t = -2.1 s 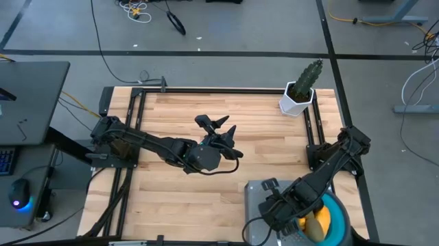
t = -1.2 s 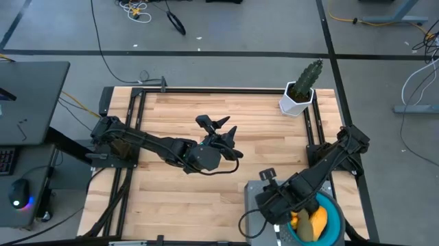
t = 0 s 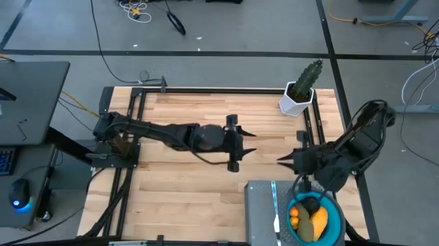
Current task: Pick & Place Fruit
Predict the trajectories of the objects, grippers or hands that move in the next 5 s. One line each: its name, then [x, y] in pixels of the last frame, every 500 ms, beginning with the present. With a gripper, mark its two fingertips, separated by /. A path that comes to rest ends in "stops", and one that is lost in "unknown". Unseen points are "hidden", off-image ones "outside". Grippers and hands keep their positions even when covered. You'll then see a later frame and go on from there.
robot's left gripper: [255, 136]/[256, 148] [256, 126]/[257, 138] [245, 124]/[246, 135] [212, 121]/[213, 132] [191, 120]/[192, 130] [176, 118]/[177, 127] [175, 122]/[176, 131] [180, 130]/[181, 139] [177, 128]/[178, 137] [173, 130]/[173, 140] [167, 125]/[168, 134]
robot's right gripper: [277, 164]/[277, 162] [278, 152]/[278, 150] [285, 151]/[285, 149] [282, 152]/[282, 150] [276, 153]/[276, 151] [272, 155]/[272, 153] [271, 153]/[271, 151] [271, 154]/[271, 152] [271, 154]/[271, 152] [273, 149]/[273, 147] [275, 148]/[275, 146]

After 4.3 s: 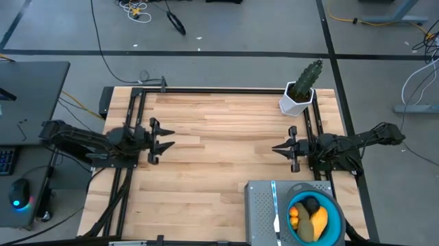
robot's left gripper: [175, 132]/[175, 142] [169, 126]/[170, 136] stops

